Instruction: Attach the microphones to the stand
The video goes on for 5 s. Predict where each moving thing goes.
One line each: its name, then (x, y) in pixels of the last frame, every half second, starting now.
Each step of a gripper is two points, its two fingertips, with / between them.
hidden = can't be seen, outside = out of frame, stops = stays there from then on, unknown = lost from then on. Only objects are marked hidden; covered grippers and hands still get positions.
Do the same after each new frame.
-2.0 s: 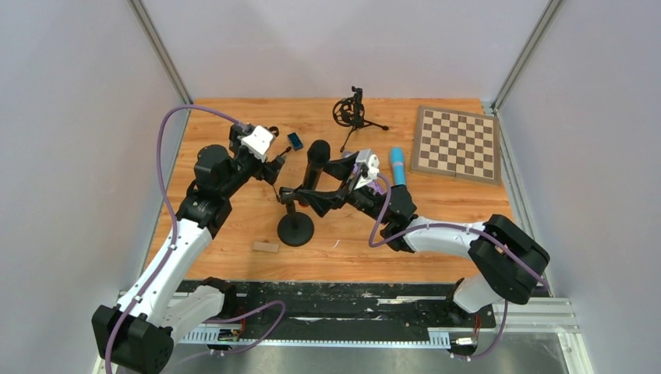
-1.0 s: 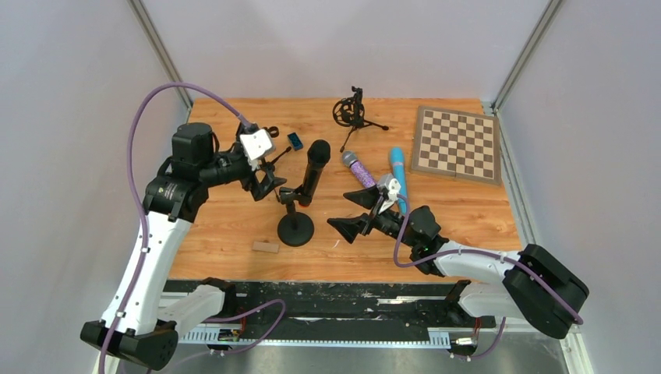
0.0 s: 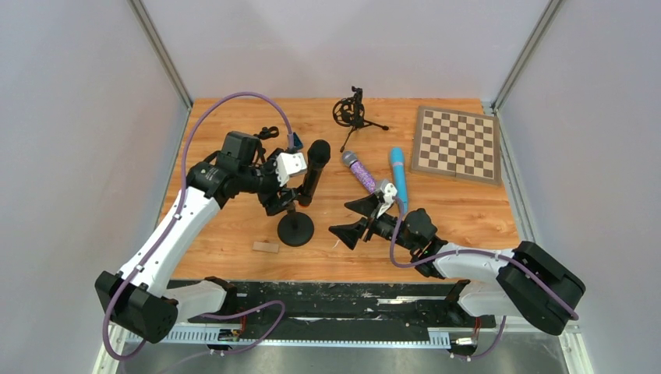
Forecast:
black microphone: (313, 172) (315, 172) (319, 174) (328, 176) (330, 176) (323, 176) (314, 175) (313, 175) (313, 175) (313, 177) (322, 185)
robot's left gripper: (287, 181)/(295, 207) (290, 184)/(296, 203) (293, 188)/(297, 200) (302, 188)/(305, 200) (304, 188)/(307, 200) (294, 185)/(301, 209) (281, 177)/(298, 207) (273, 192)/(295, 215) (276, 197)/(294, 212) (285, 199)/(293, 207) (295, 206)/(296, 207)
robot's right gripper: (329, 228)/(343, 206) (328, 228)/(343, 207) (328, 230)/(342, 210) (327, 229)/(342, 208) (321, 222)/(335, 197) (315, 221)/(326, 194) (315, 224)/(326, 197) (316, 227)/(326, 200) (315, 228)/(326, 202) stops

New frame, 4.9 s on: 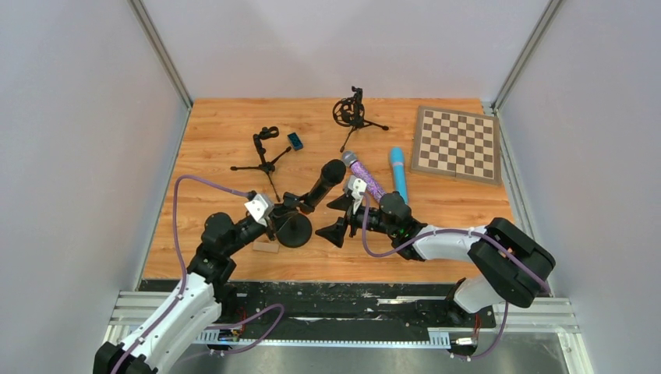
black microphone: (322, 185) (324, 186) (336, 182) (347, 186) (352, 180) (352, 175) (350, 175) (351, 182) (354, 184) (355, 176) (339, 156)
black round-base stand: (294, 222) (301, 224) (315, 224) (326, 223) (330, 223) (329, 225) (327, 225) (326, 224) (324, 223) (321, 219) (308, 207)
robot's left gripper: (295, 207)/(295, 207) (299, 207)/(301, 209) (312, 203)/(314, 207) (324, 206)/(325, 210) (328, 198)/(330, 203) (326, 197)/(328, 203) (324, 199)/(326, 204) (322, 200)/(324, 206) (323, 200)/(324, 206) (324, 196)/(326, 202) (321, 187)/(323, 192)
robot's right gripper: (315, 232)/(326, 206) (316, 231)/(327, 206) (318, 229)/(329, 203) (316, 226)/(323, 208) (316, 225)/(317, 220) (315, 227)/(317, 223) (315, 228)/(316, 224) (314, 229)/(322, 209) (314, 230)/(326, 204) (322, 235)/(333, 208) (335, 237)/(351, 213)

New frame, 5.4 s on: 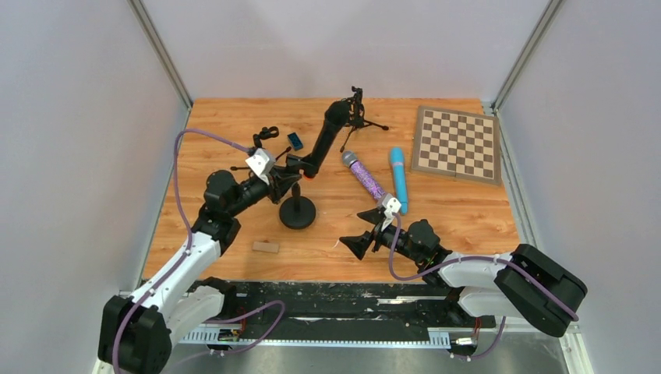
black microphone: (325, 138) (265, 117) (219, 115) (194, 118) (177, 122) (173, 126) stops
black round-base stand: (297, 197) (258, 181) (229, 189) (210, 192) (199, 194) stops
robot's left gripper: (296, 169)/(300, 173) (246, 157)/(251, 159) (211, 162)/(217, 162) (181, 163)/(187, 161) (179, 174)/(184, 172) (168, 176)/(190, 167) (161, 181)/(192, 166) (172, 195)/(196, 175) (219, 197)/(242, 185) (228, 199)/(254, 194) (235, 196)/(266, 199)
robot's right gripper: (340, 237)/(356, 215) (341, 238)/(357, 216) (341, 238)/(358, 216) (342, 236)/(359, 213) (342, 235)/(359, 212) (342, 235)/(360, 212) (342, 235)/(360, 212) (340, 229)/(358, 209) (354, 203)/(374, 194) (359, 208)/(378, 203) (360, 208)/(380, 203)

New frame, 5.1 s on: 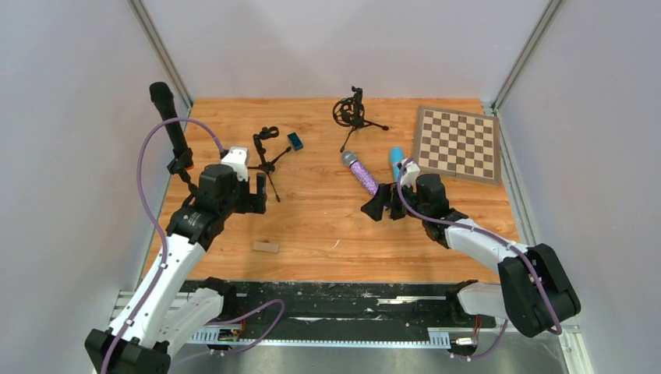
blue microphone: (400, 180) (400, 180) (400, 180) (400, 180) (400, 180) (400, 180) (399, 180) (396, 177) (392, 170) (389, 163) (394, 164)
robot's left gripper: (234, 193)/(265, 196) (241, 150)/(273, 155) (243, 148)/(274, 152) (241, 154)/(272, 159) (243, 157)/(275, 164) (243, 158)/(274, 165) (243, 158)/(274, 165) (243, 158)/(274, 165) (242, 158)/(273, 166) (241, 158)/(272, 167) (246, 158)/(276, 171)
robot's right gripper: (362, 207)/(382, 202) (378, 173)/(406, 172) (382, 154)/(412, 155) (385, 161)/(413, 162) (387, 174)/(407, 174) (391, 174)/(405, 174) (393, 177)/(402, 177) (391, 177)/(400, 177) (384, 158)/(392, 158) (381, 156)/(388, 154) (384, 160)/(391, 156)

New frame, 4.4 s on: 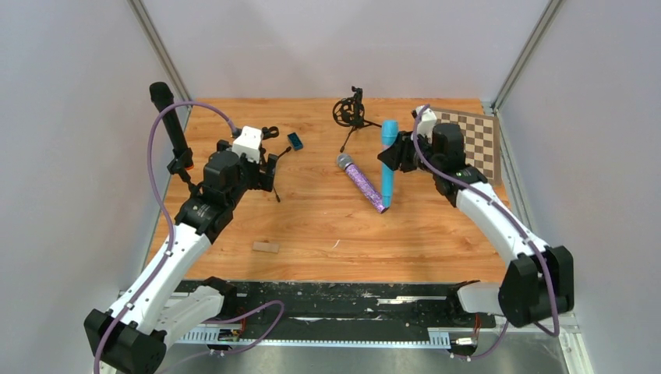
blue microphone: (388, 163) (395, 163) (386, 170) (387, 171) (388, 170) (388, 170) (388, 171) (388, 173) stops
black tripod stand with clip: (265, 163) (265, 163) (265, 163) (265, 163) (265, 163) (266, 163) (267, 164) (277, 169) (301, 189) (316, 211) (321, 220)
robot's left gripper: (241, 158)/(272, 167) (246, 159)/(276, 170) (256, 152)/(283, 169) (274, 121)/(300, 139) (255, 122)/(280, 138) (255, 131)/(277, 145) (262, 136)/(271, 142) (265, 145)/(274, 150) (291, 160)/(300, 166) (312, 187)/(319, 195) (319, 191)/(330, 205)
robot's right gripper: (380, 155)/(387, 154) (386, 159)/(393, 155) (377, 169)/(382, 163) (377, 170)/(382, 165) (377, 168)/(383, 163) (378, 168)/(384, 163) (378, 168)/(385, 164) (378, 170)/(385, 166) stops

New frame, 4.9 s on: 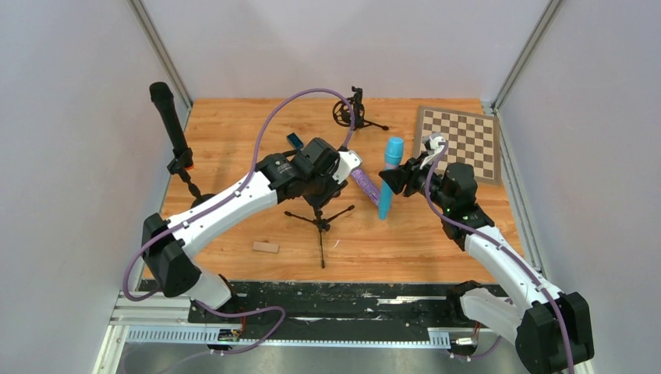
blue microphone: (390, 177) (390, 177) (389, 172) (385, 167) (381, 162) (373, 143) (349, 161) (343, 166) (339, 166) stops
robot's left gripper: (319, 193)/(327, 202) (318, 183)/(338, 207) (325, 165)/(345, 187) (284, 151)/(309, 161) (268, 176)/(295, 186) stops
robot's right gripper: (380, 172)/(387, 169) (380, 173)/(387, 170) (379, 168)/(386, 165) (374, 166)/(381, 162) (371, 160)/(377, 156) (362, 143)/(368, 136) (339, 165)/(343, 154) (334, 172)/(336, 161) stops

